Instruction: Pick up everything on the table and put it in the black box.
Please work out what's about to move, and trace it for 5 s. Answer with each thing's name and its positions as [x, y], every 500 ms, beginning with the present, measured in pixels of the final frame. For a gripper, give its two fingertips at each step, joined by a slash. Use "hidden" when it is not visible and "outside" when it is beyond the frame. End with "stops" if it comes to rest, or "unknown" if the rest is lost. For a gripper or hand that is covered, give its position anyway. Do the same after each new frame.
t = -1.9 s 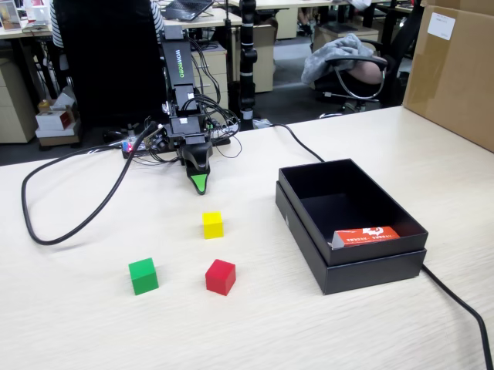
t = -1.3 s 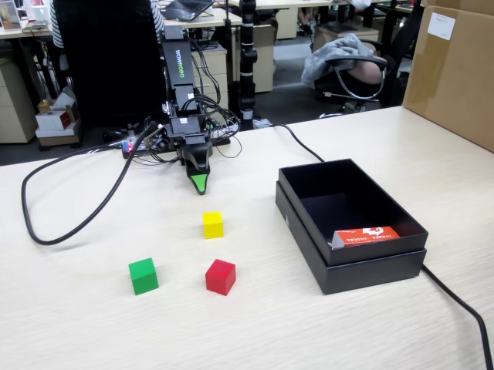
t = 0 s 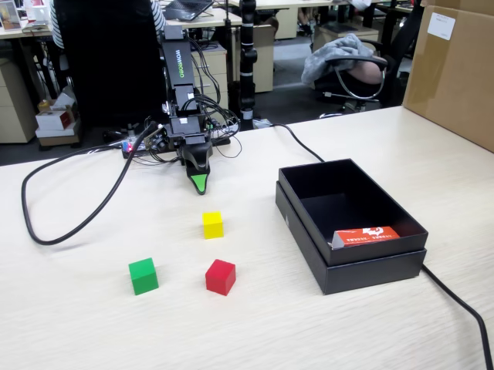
gripper: [202, 170]/[201, 193] [202, 170]/[201, 193] [202, 170]/[201, 193] [202, 170]/[201, 193] [202, 170]/[201, 193] [202, 170]/[201, 193] [202, 170]/[201, 193] [203, 170]/[203, 187] [204, 182]/[206, 185] [208, 214]/[208, 203] [212, 238]/[211, 220]

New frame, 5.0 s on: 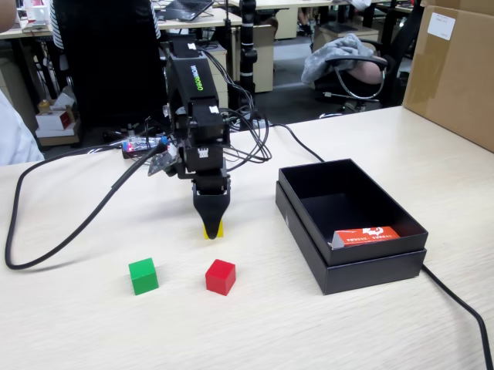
yellow cube: [213, 225] [216, 219] [253, 185] [307, 159] [320, 187] [331, 210] stops
green cube: [144, 276] [144, 276] [144, 276] [144, 276] [144, 276] [144, 276] [144, 276] [144, 276] [144, 276] [145, 272] [150, 250]
gripper: [212, 238]/[211, 220] [215, 234]/[214, 217] [258, 195]/[250, 185] [318, 155]/[299, 152] [326, 152]/[305, 157] [317, 152]/[297, 161] [241, 162]/[233, 164] [186, 178]/[187, 174] [153, 230]/[157, 216] [139, 279]/[146, 257] [145, 262]/[152, 241]

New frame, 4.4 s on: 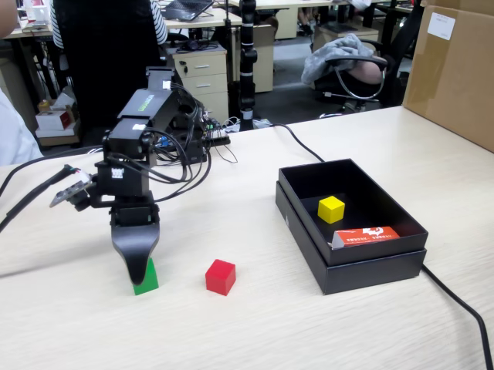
green cube: [144, 276] [149, 254] [155, 233] [193, 186] [247, 170] [298, 185] [318, 196] [316, 204] [315, 210] stops
gripper: [137, 283]/[145, 260] [143, 265]/[151, 244] [150, 248]/[156, 228] [191, 201]/[190, 191] [251, 182]/[242, 176] [307, 194]/[292, 186] [330, 196]/[309, 190] [330, 191]/[304, 189] [311, 176]/[284, 179] [262, 152]/[243, 159] [210, 156]/[205, 156]

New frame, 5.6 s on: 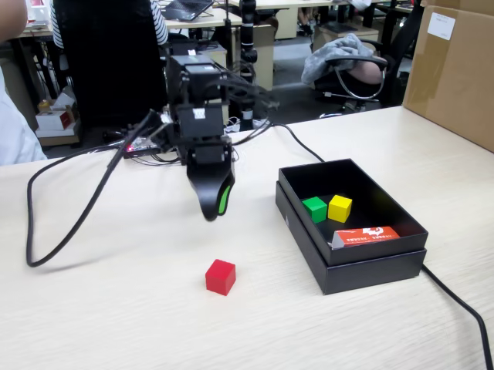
red cube: [221, 277] [221, 277] [227, 255] [234, 233] [261, 210] [317, 183] [332, 197] [327, 214] [320, 224] stops
gripper: [210, 220]/[221, 214] [211, 271]/[227, 252] [222, 257]/[230, 239] [233, 243]/[233, 226] [266, 221]/[257, 208] [332, 187]/[312, 181] [354, 191]/[321, 192] [309, 175]/[280, 184] [228, 139]/[218, 157] [203, 164]/[200, 178] [204, 169]/[201, 194]

